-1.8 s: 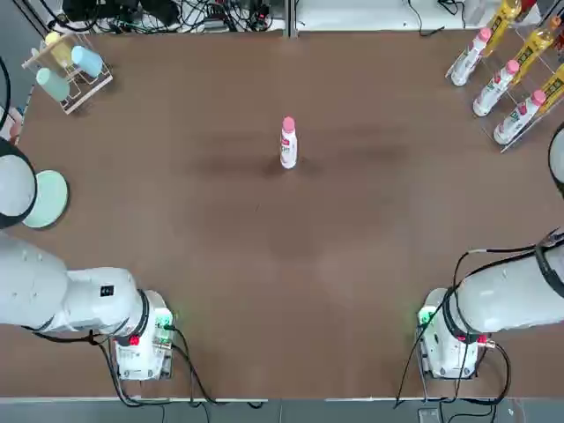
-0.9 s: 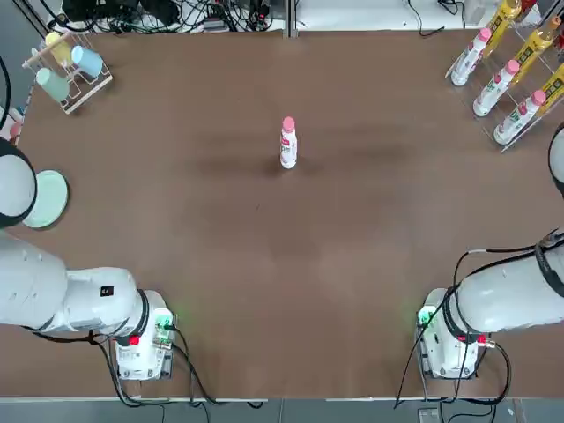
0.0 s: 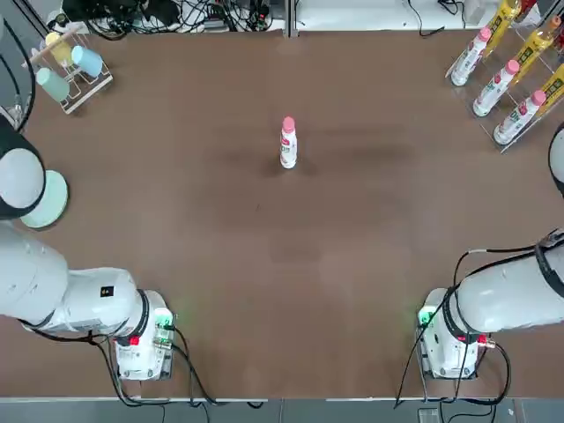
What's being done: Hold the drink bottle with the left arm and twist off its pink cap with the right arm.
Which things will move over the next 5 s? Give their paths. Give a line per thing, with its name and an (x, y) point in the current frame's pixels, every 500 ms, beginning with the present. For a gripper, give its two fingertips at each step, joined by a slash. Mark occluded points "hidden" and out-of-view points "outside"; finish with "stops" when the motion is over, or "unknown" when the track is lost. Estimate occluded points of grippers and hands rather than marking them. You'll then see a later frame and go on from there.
left gripper: (142, 23)/(147, 16) (165, 29)/(169, 22) (187, 35)/(191, 29) (210, 41)/(213, 35) (214, 40)/(218, 34) (230, 39)/(234, 33) (244, 58)/(248, 52) (246, 73)/(250, 67) (249, 88)/(253, 82) (256, 108)/(261, 100) (262, 132)/(268, 124)

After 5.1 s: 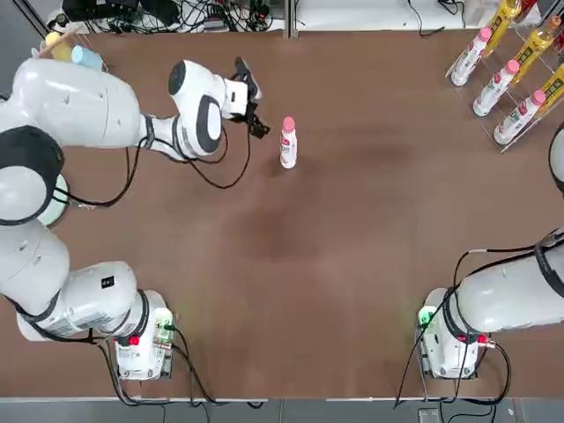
left gripper: (264, 137)/(270, 129) (256, 141)/(263, 131) (258, 144)/(266, 133) (262, 147)/(270, 137) (263, 149)/(271, 138) (265, 156)/(273, 145) (268, 162)/(275, 151) (271, 168)/(278, 157) (274, 171)/(280, 161) (276, 172)/(282, 161) (278, 172)/(285, 162)
right gripper: outside outside outside outside outside outside outside outside (324, 73)/(350, 62) (312, 86)/(335, 77) (299, 100)/(321, 93)

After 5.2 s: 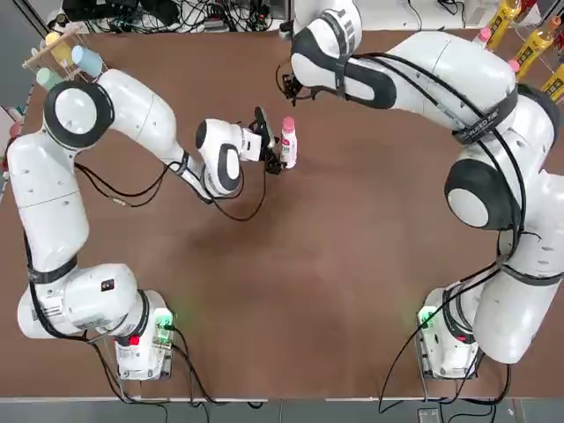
left gripper: (279, 173)/(285, 162) (282, 170)/(289, 160) (284, 169)/(291, 158) (286, 168)/(292, 157) stops
right gripper: (293, 106)/(315, 99) (287, 115)/(308, 109) (284, 119)/(304, 114) (283, 121)/(303, 116) (282, 123)/(301, 117) (282, 124)/(300, 118) stops

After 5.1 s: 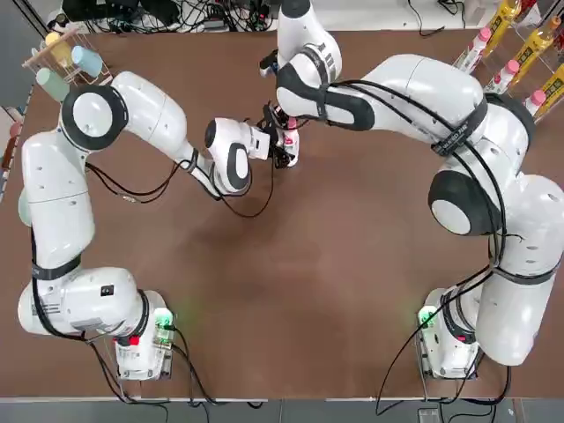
right gripper: (285, 127)/(295, 118) (286, 127)/(294, 118) (287, 128)/(293, 117) (288, 129)/(292, 118) (288, 130)/(292, 118) (287, 132)/(292, 118) (285, 131)/(295, 115) (284, 126)/(300, 113) (284, 121)/(304, 111) stops

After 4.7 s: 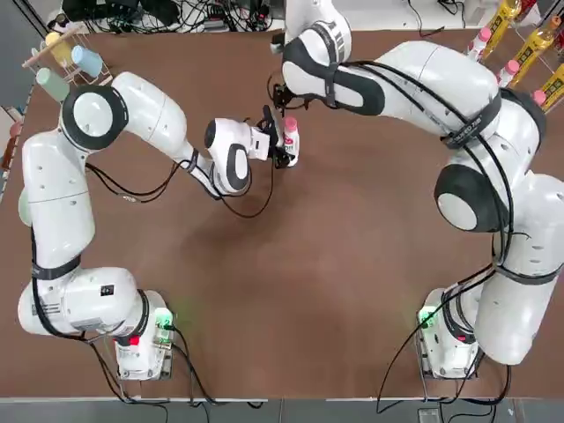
right gripper: (283, 116)/(308, 109) (283, 121)/(306, 114) (282, 124)/(303, 121) (283, 124)/(301, 120) (284, 124)/(299, 120) (285, 123)/(297, 119) (285, 125)/(296, 118) (285, 127)/(295, 118) stops

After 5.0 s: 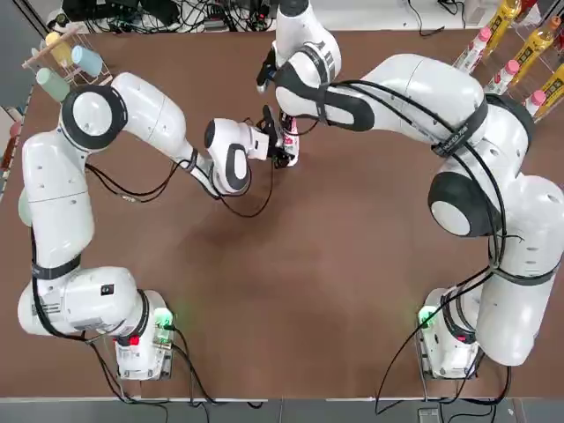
white drink bottle: (291, 145) (291, 145) (291, 143) (290, 142) (290, 140) (288, 139) (287, 137) (286, 127) stops
pink bottle cap: (290, 123) (290, 123) (306, 118) (321, 114) (337, 110) (334, 131) (331, 152) stops
left gripper: (288, 166)/(294, 155) (288, 166)/(294, 155) (288, 165)/(294, 155) (288, 165)/(294, 154) (287, 164)/(293, 153) (284, 166)/(291, 156) (281, 165)/(288, 155) (277, 158)/(284, 147) (277, 160)/(284, 149) (276, 156)/(283, 145) (273, 152)/(281, 140)
right gripper: (288, 129)/(292, 117) (288, 129)/(292, 117) (303, 125)/(308, 114) (319, 120)/(324, 110) (334, 116)/(340, 107) (332, 138)/(338, 128) (328, 152)/(336, 146) (331, 147)/(339, 135) (345, 114)/(363, 95) (370, 79)/(393, 62) (390, 47)/(418, 33)

